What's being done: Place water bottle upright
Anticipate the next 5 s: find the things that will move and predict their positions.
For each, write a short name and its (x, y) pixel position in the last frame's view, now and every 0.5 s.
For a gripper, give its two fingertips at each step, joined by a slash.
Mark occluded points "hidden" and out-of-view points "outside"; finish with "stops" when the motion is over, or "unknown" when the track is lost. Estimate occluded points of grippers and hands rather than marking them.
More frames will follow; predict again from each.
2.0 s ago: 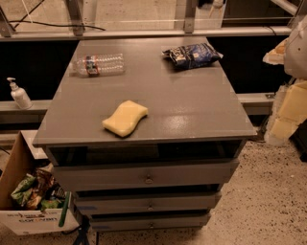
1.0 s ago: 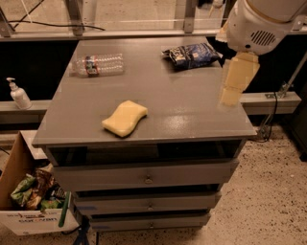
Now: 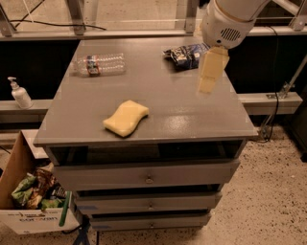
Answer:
robot gripper with yellow fingers: (203, 96)/(194, 36) (187, 88)/(181, 33) (173, 87)/(170, 36) (159, 86)/(159, 39) (148, 87)/(150, 41) (140, 86)/(142, 42) (124, 80)/(127, 38) (122, 81)/(126, 39) (115, 82)/(119, 41) (106, 81)/(112, 42) (99, 77)/(106, 40)

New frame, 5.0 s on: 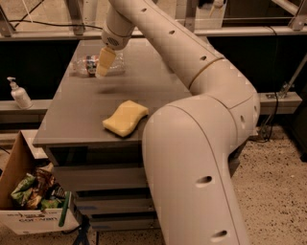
clear plastic water bottle: (97, 65) (97, 65) (97, 65) (97, 65) (97, 65) (97, 67) (94, 71) (96, 69) (100, 61) (104, 50) (110, 41)
robot gripper with yellow fingers: (99, 77)/(106, 40) (94, 78)/(100, 41) (88, 79)/(94, 42) (87, 83)/(93, 45) (85, 87)/(92, 48) (84, 87)/(91, 56) (83, 85)/(88, 63) (87, 80)/(90, 62) (90, 71)/(94, 54) (92, 59)/(96, 43) (95, 46)/(100, 32)

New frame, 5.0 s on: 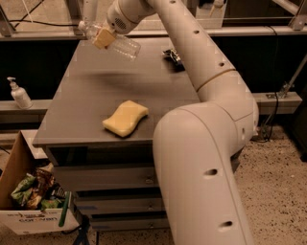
clear plastic water bottle: (110, 41) (121, 44) (133, 50) (139, 56) (138, 57) (141, 56) (142, 53) (148, 54) (153, 61) (156, 66) (158, 67)
robot gripper with yellow fingers: (95, 46)/(100, 32) (106, 47)/(111, 32) (117, 51)/(123, 36) (123, 56)/(129, 41) (121, 56)/(129, 41) (126, 53)/(135, 40) (128, 48)/(140, 37) (134, 49)/(147, 39) (140, 57)/(154, 46) (145, 62)/(159, 51) (146, 65)/(161, 53)

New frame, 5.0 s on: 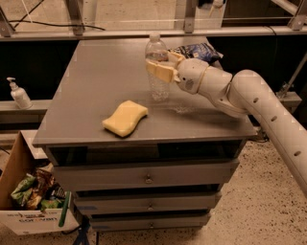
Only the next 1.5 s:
robot gripper with yellow fingers: (146, 65)/(161, 53) (148, 67)/(164, 54) (146, 76)/(172, 48) (150, 80)/(181, 47)

